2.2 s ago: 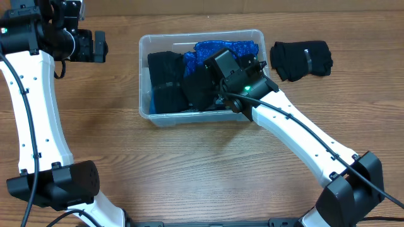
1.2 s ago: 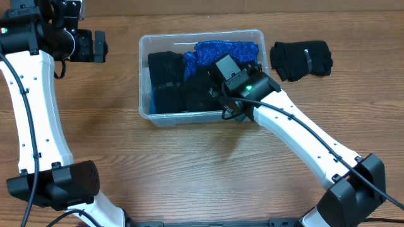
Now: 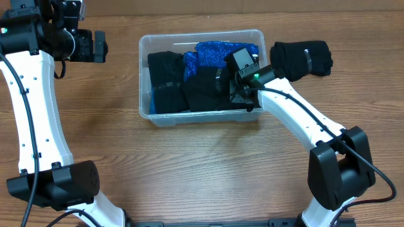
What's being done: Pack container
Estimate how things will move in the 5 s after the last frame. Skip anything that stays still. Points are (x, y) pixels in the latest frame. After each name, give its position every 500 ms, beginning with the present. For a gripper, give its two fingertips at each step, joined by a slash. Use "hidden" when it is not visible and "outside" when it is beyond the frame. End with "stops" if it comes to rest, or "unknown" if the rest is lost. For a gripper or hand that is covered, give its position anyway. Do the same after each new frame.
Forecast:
small black banded cloth bundle: (302, 61) (302, 61) (302, 61) (302, 61) (302, 61) (301, 61) (302, 59) (301, 46) (246, 52) (183, 72) (165, 80)
robot's right gripper: (245, 93)/(246, 93) (233, 74)/(263, 71) (316, 25)/(341, 41) (310, 34)/(331, 47) (322, 50)/(338, 62) (319, 64)/(319, 64) (328, 50)/(328, 50) (343, 19)/(343, 19) (252, 23)/(252, 23) (182, 62)/(182, 62) (164, 76)/(164, 76)

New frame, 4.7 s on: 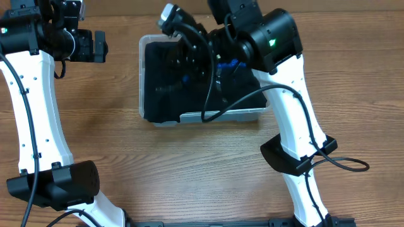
robot's right gripper: (169, 74)/(169, 74) (159, 67)/(159, 67) (156, 64)/(156, 64) (158, 57)/(159, 57) (159, 72)/(166, 56) (163, 59)/(179, 37) (167, 47)/(167, 47) (157, 57)/(157, 57) (158, 64)/(158, 64) (169, 39)/(189, 19) (185, 49)/(208, 29)

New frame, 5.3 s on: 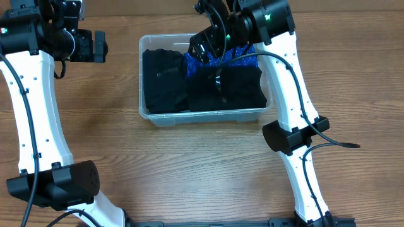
robot's left gripper: (71, 50)/(108, 49) (71, 50)/(108, 49) (71, 50)/(108, 49) (71, 50)/(108, 49) (71, 50)/(108, 49) (71, 50)/(108, 49) (71, 50)/(108, 49) (71, 50)/(108, 49) (63, 36)/(103, 32) (72, 43)/(120, 49) (103, 114)/(141, 120)
robot's right gripper: (195, 59)/(220, 40) (258, 25)/outside (308, 66)/(361, 48) (301, 114)/(347, 102) (286, 127)/(324, 119) (279, 134)/(313, 128) (289, 131)/(324, 130) stops

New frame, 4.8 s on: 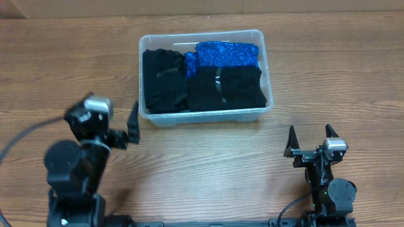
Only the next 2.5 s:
robot's left gripper: (93, 90)/(134, 96) (105, 126)/(142, 129) (101, 134)/(136, 134) stops

